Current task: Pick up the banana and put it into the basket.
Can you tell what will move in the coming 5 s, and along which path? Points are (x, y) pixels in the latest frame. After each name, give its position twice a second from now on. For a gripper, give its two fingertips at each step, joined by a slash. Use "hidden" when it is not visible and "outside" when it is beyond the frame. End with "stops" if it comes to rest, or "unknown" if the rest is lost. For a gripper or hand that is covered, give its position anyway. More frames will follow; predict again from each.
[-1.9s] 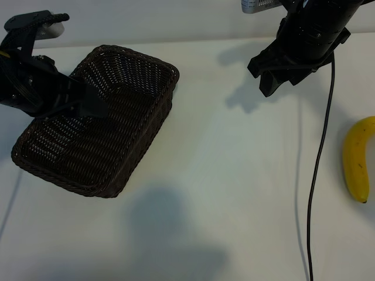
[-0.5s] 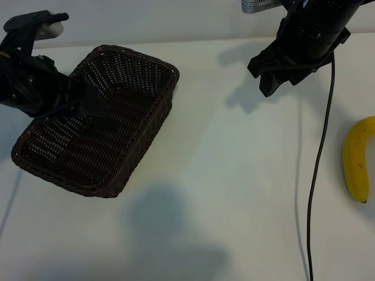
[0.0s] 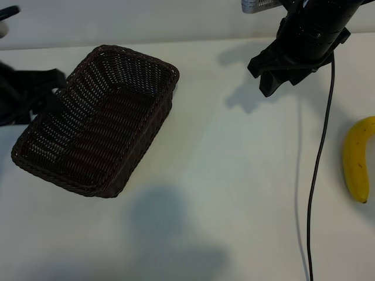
dark brown wicker basket: (98, 121) (98, 121) (98, 121) (98, 121) (98, 121) (98, 121) (110, 126) (123, 130) (136, 132) (152, 128) (171, 119)
robot's left gripper: (31, 116)/(61, 107) (24, 164)/(50, 147) (29, 180)/(54, 160) (34, 186)/(57, 165) (43, 185)/(64, 165) (52, 188)/(73, 169) (63, 180)/(72, 171) (65, 174)/(71, 169) (65, 145)/(73, 141) (84, 132)/(91, 129) (95, 118)/(102, 116)

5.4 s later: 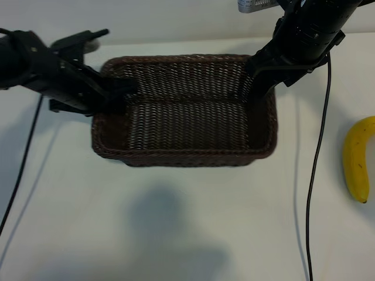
dark brown wicker basket: (185, 110) (199, 118) (199, 120) (200, 122) stops
robot's left gripper: (121, 110)/(127, 109) (136, 119)/(142, 118) (136, 120)/(142, 118) (128, 123)/(153, 116) (126, 119)/(152, 112) (117, 113)/(144, 108) (101, 95)/(128, 94) (100, 96)/(128, 94) (96, 97)/(124, 97) stops
robot's right gripper: (260, 93)/(282, 83) (260, 93)/(282, 83) (260, 93)/(282, 83) (260, 93)/(282, 83) (260, 93)/(282, 83) (260, 93)/(282, 83) (260, 93)/(282, 83) (284, 87)/(309, 75) (344, 68)/(374, 59) (368, 103)/outside (361, 119)/outside

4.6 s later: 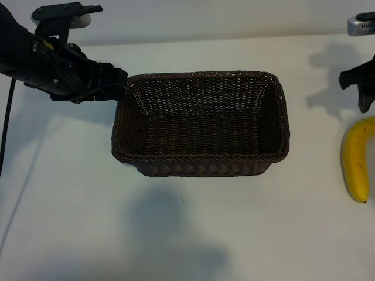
yellow banana: (359, 152) (359, 152) (359, 152) (360, 152) (361, 153) (363, 153) (364, 153) (368, 138) (362, 115) (314, 100) (268, 94)
robot's left gripper: (96, 94)/(124, 94) (96, 94)/(124, 94) (96, 94)/(124, 94) (96, 95)/(124, 95) (96, 97)/(124, 97) (95, 99)/(123, 98) (95, 99)/(123, 98) (95, 100)/(123, 100) (95, 100)/(123, 100) (95, 101)/(123, 101) (95, 104)/(123, 104)
robot's right gripper: (364, 108)/outside (363, 124)/outside (356, 131)/outside (352, 135)/outside (346, 138)/outside (342, 150)/(370, 151) (346, 150)/(365, 150) (350, 135)/(370, 135) (358, 106)/outside (291, 99)/(311, 96) (243, 106)/(260, 97)

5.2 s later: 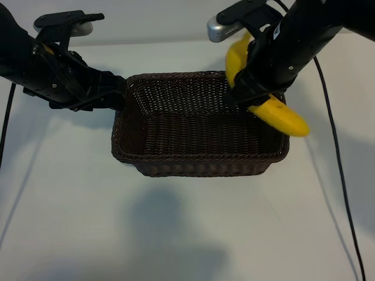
yellow banana: (258, 93) (239, 98) (226, 104) (225, 110) (216, 125) (213, 129) (211, 130) (210, 133) (208, 135) stops
robot's right gripper: (240, 104)/(255, 92) (222, 115)/(227, 97) (221, 127)/(223, 108) (219, 131)/(221, 113) (208, 147)/(209, 130) (205, 150)/(206, 132) (204, 152)/(205, 135) (203, 153)/(207, 129) (204, 146)/(212, 119) (205, 118)/(218, 89) (219, 94)/(239, 66)

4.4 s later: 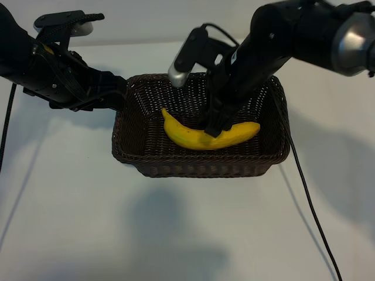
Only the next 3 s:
robot's right gripper: (203, 126)/(215, 98) (215, 100)/(232, 71) (240, 90)/(269, 70) (259, 101)/(290, 84) (262, 103)/(292, 87) (262, 103)/(293, 88) unknown

